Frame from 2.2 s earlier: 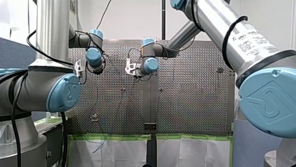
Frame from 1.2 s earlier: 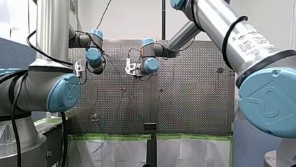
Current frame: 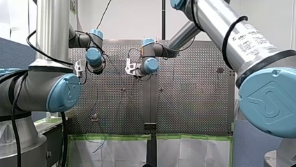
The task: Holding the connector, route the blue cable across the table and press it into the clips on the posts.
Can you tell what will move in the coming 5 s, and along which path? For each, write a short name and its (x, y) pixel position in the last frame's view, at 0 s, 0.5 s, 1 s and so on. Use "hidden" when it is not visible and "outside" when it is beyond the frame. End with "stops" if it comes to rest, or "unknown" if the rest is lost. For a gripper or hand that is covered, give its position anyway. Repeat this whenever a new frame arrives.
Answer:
robot's left gripper: (99, 70) (99, 70) (99, 70) (99, 69) (102, 73) (104, 77) (103, 74) (100, 73) (103, 82) (106, 88) (106, 93)
robot's right gripper: (135, 75) (135, 75) (136, 75) (135, 87) (135, 88) (135, 88) (134, 75) (134, 72) (137, 83) (139, 89) (141, 88)

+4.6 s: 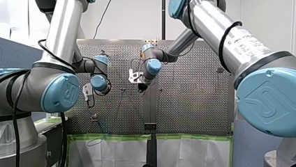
blue cable with connector: (106, 115) (106, 115) (106, 114) (107, 113) (106, 113) (106, 112) (106, 111) (106, 110) (106, 108) stops
robot's left gripper: (107, 89) (106, 93) (107, 93) (107, 91) (107, 94) (110, 91) (114, 85) (117, 84) (123, 83) (130, 87) (130, 87)
robot's right gripper: (140, 89) (141, 88) (146, 90) (150, 88) stops

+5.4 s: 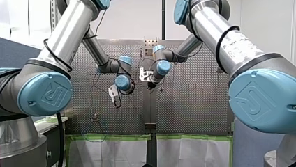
blue cable with connector: (107, 106) (107, 105) (107, 105) (107, 104) (107, 104) (107, 104) (108, 103) (108, 102) (108, 98) (109, 96) (109, 94)
robot's left gripper: (131, 89) (133, 88) (132, 88) (131, 89) (130, 90) (130, 89) (131, 88) (130, 83) (130, 74) (130, 66) (130, 59)
robot's right gripper: (149, 86) (149, 86) (150, 86) (150, 87) (150, 87) (150, 87) (151, 87) (151, 81) (152, 67) (152, 62) (152, 55)

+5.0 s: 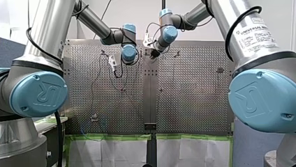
blue cable with connector: (109, 94) (109, 93) (110, 93) (112, 92) (113, 91) (114, 90) (115, 90) (116, 90) stops
robot's left gripper: (130, 59) (129, 55) (127, 56) (130, 55) (129, 58) (128, 60) (130, 57) (133, 57) (137, 50) (146, 46) (148, 48)
robot's right gripper: (152, 55) (153, 51) (154, 51) (157, 52) (162, 52) (164, 54) (164, 54) (165, 54) (165, 54) (165, 52) (166, 50)

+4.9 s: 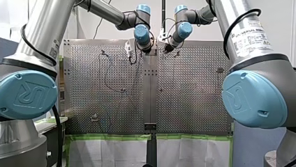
robot's left gripper: (148, 49) (148, 43) (149, 49) (148, 48) (149, 52) (150, 52) (149, 51) (150, 52) (149, 61) (150, 69) (149, 80)
robot's right gripper: (166, 50) (166, 50) (166, 50) (166, 50) (166, 50) (167, 50) (167, 50) (167, 51) (166, 54) (164, 64) (167, 75)

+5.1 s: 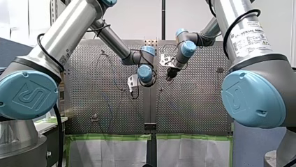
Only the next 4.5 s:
blue cable with connector: (121, 92) (122, 93) (123, 92) (124, 92) (125, 92) (125, 90) (125, 89) stops
robot's left gripper: (150, 82) (152, 84) (153, 89) (154, 91) (154, 90) (151, 96) (151, 92) (152, 91) (156, 91) (164, 86)
robot's right gripper: (168, 77) (173, 83) (175, 84) (176, 89) (179, 91) (182, 88) (186, 87) stops

